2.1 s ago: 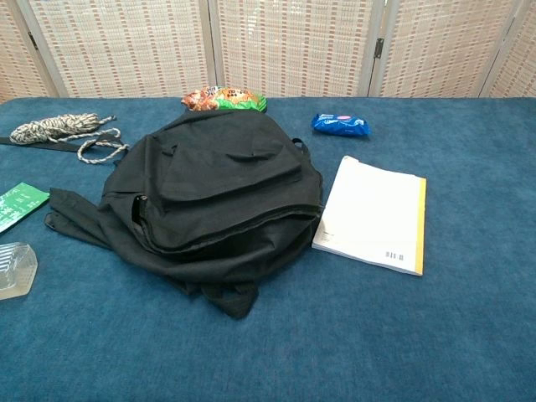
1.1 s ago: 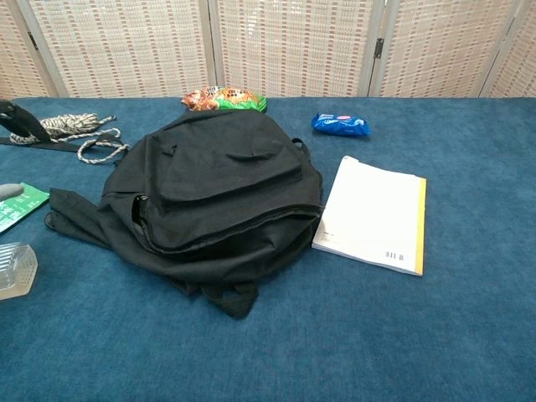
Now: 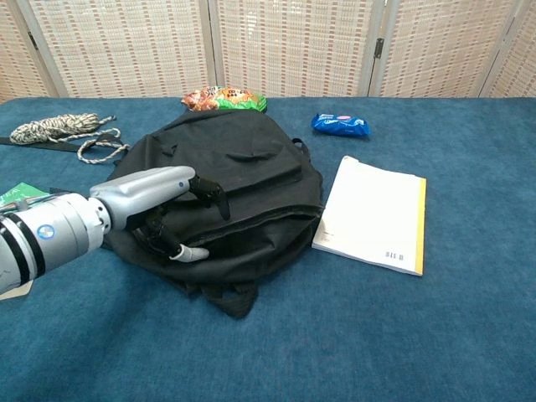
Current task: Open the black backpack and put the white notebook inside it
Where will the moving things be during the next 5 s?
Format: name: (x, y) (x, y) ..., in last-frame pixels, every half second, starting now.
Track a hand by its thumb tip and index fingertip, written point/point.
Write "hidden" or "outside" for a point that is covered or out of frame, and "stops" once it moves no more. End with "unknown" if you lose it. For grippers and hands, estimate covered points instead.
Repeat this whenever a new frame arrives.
black backpack: (209, 199) (209, 199) (208, 199) (208, 198) (208, 198) (208, 199) (207, 199) (205, 198) (200, 198) stops
white notebook with yellow spine: (374, 214) (374, 214) (374, 214) (374, 214) (374, 214) (373, 214) (369, 213) (357, 207) (333, 199) (330, 199) (331, 188)
left robot hand: (207, 253)/(227, 219) (183, 211)/(194, 190) (176, 181)/(180, 162) (166, 150)/(166, 130) (162, 150)/(161, 129) (162, 153)/(160, 132) (161, 157)/(159, 135) (162, 157)/(159, 135) (162, 157)/(159, 134) (157, 154)/(156, 132) (154, 149)/(152, 126)
right robot hand: outside outside outside (490, 240)/(447, 167) (432, 258)/(386, 198) (424, 261)/(377, 203) (418, 260)/(374, 205) (399, 247)/(369, 203) (370, 230)/(348, 203) (358, 238)/(338, 215) (365, 226)/(362, 213)

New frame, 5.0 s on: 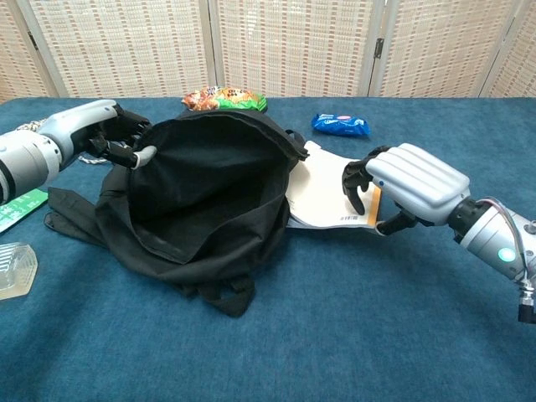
black backpack: (198, 196) (201, 192) (203, 186) (202, 178) (202, 171) (203, 165) stops
white notebook with yellow spine: (331, 188) (357, 167) (342, 156) (266, 185) (204, 202) (178, 201) (177, 194) (187, 185) (192, 185) (197, 185) (200, 189)
left robot hand: (154, 149)/(152, 126) (161, 132)/(160, 111) (173, 107)/(173, 88) (174, 83)/(174, 64) (175, 66)/(174, 46) (175, 57)/(174, 34) (170, 57)/(168, 33) (167, 58)/(165, 34) (163, 55)/(160, 33) (159, 50)/(156, 30) (158, 55)/(154, 35)
right robot hand: (365, 226)/(362, 213) (399, 195)/(403, 182) (413, 184)/(424, 165) (355, 210)/(363, 184) (276, 219)/(278, 198) (222, 211)/(221, 196) (215, 205)/(215, 193) (222, 195)/(224, 185) (226, 197)/(208, 169) (229, 202)/(178, 144) (237, 209)/(174, 131)

